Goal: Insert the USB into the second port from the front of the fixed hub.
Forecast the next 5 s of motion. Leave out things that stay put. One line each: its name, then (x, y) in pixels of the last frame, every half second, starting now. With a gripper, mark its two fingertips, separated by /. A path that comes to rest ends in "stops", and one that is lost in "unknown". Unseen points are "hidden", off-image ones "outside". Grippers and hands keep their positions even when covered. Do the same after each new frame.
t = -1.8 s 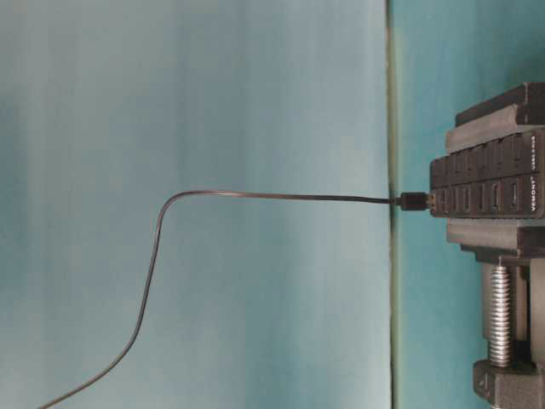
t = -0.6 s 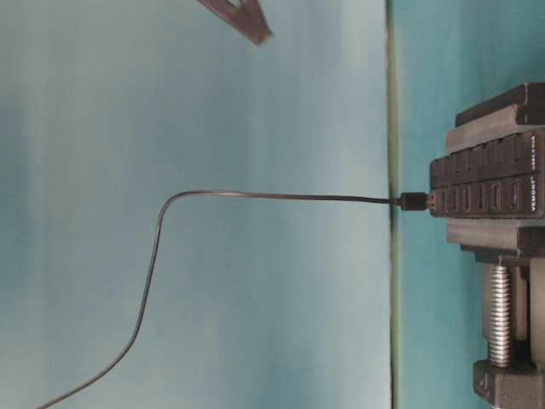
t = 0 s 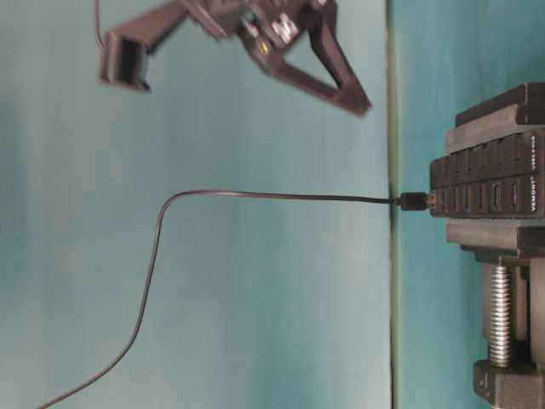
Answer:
black USB plug: (416, 201) (416, 201) (416, 201) (416, 201) (416, 201) (416, 201) (416, 202) (415, 204) (389, 215) (379, 222) (393, 219)
robot's right gripper: (359, 108)/(359, 108) (373, 169)/(373, 169) (367, 175)/(365, 174) (388, 190)/(358, 179) (410, 214)/(376, 200) (412, 215)/(382, 203) (399, 213)/(396, 212) (398, 214)/(395, 213) (347, 230)/(346, 229) (352, 223)/(351, 222) (366, 227)/(364, 227)

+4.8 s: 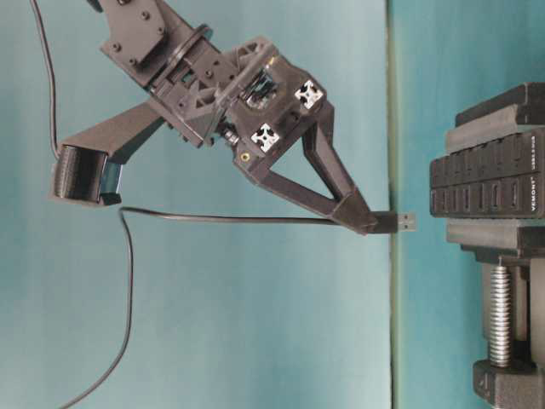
black USB plug: (387, 222) (403, 214) (418, 206) (435, 199) (455, 195) (466, 196) (468, 203) (468, 206) (467, 202) (467, 198) (468, 192)
robot's right gripper: (361, 226)/(360, 226) (377, 221)/(376, 221) (404, 199)/(403, 198) (413, 206)/(412, 206) (432, 199)/(430, 198) (439, 204)/(437, 204) (450, 205)/(448, 205) (456, 193)/(454, 193) (456, 187)/(454, 187) (456, 183)/(454, 183) (453, 176)/(451, 176)

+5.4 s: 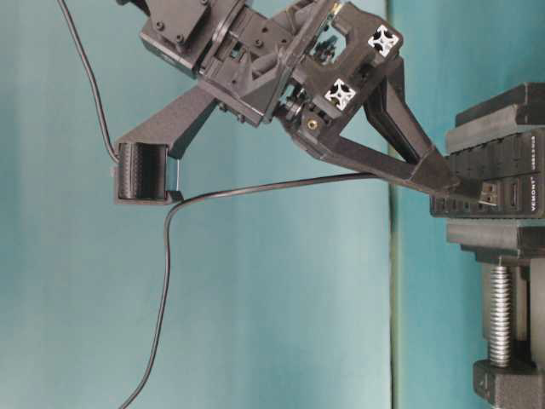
black USB plug: (469, 189) (472, 198) (477, 198) stops
robot's right gripper: (452, 175)/(450, 175) (459, 186)/(457, 186) (474, 186)/(471, 186) (495, 173)/(492, 174) (484, 185)/(480, 185) (500, 194)/(446, 193) (500, 192)/(448, 192) (461, 169)/(417, 173) (427, 165)/(390, 170) (428, 165)/(391, 170) (435, 159)/(396, 166)

